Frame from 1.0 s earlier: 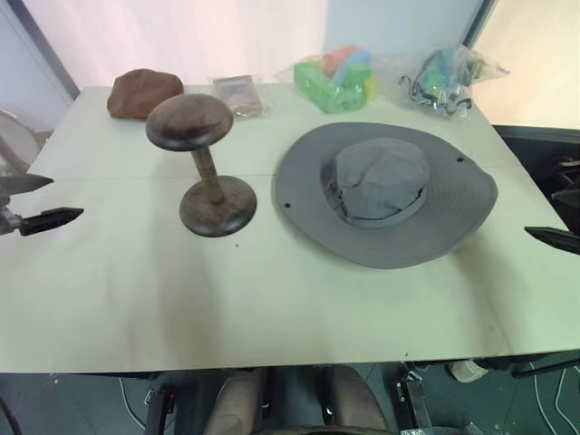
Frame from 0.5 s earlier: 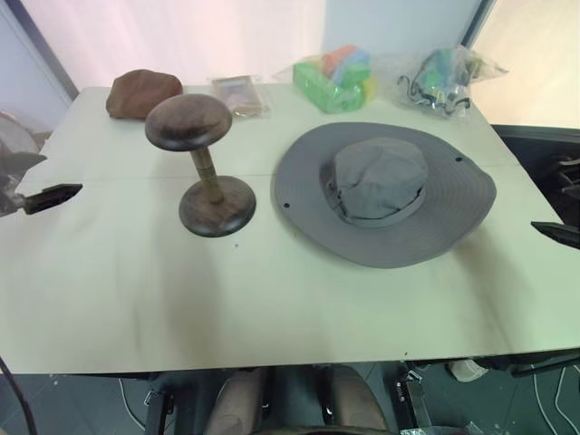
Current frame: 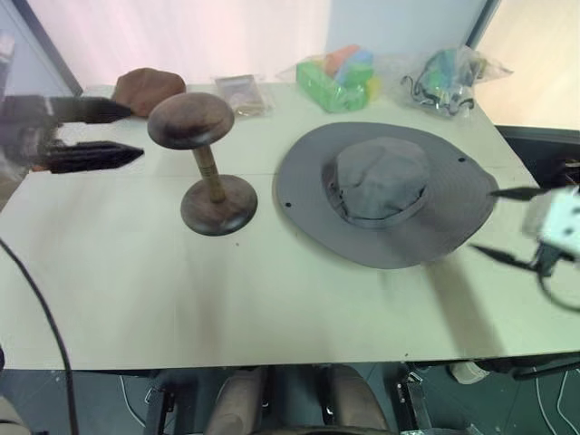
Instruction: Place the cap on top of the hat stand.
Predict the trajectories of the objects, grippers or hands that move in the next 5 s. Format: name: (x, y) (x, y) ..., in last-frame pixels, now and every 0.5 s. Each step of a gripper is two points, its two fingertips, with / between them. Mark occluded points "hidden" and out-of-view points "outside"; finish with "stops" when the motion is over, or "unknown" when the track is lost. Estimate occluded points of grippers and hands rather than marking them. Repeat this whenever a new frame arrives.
gray wide-brimmed hat: (386, 193) (385, 192) (381, 187) (379, 182) (343, 65) (163, 27) (161, 126) (169, 151) (176, 175) (176, 182) (176, 182)
left gripper: (133, 111)/(144, 151) (196, 193)/(181, 247) (210, 191)/(196, 244) (211, 188)/(200, 238) (130, 130)/(142, 168) (19, 120)/(43, 145) outside outside outside (0, 171)/(30, 199) (0, 187)/(27, 215)
right gripper: (488, 193)/(469, 245) (418, 237)/(408, 279) (400, 215)/(393, 245) (391, 227)/(393, 235) (416, 57)/(419, 63) outside (233, 88)/(236, 95) (240, 143)/(242, 150) (246, 198)/(249, 204) (257, 203)/(260, 215) (309, 208)/(310, 240)

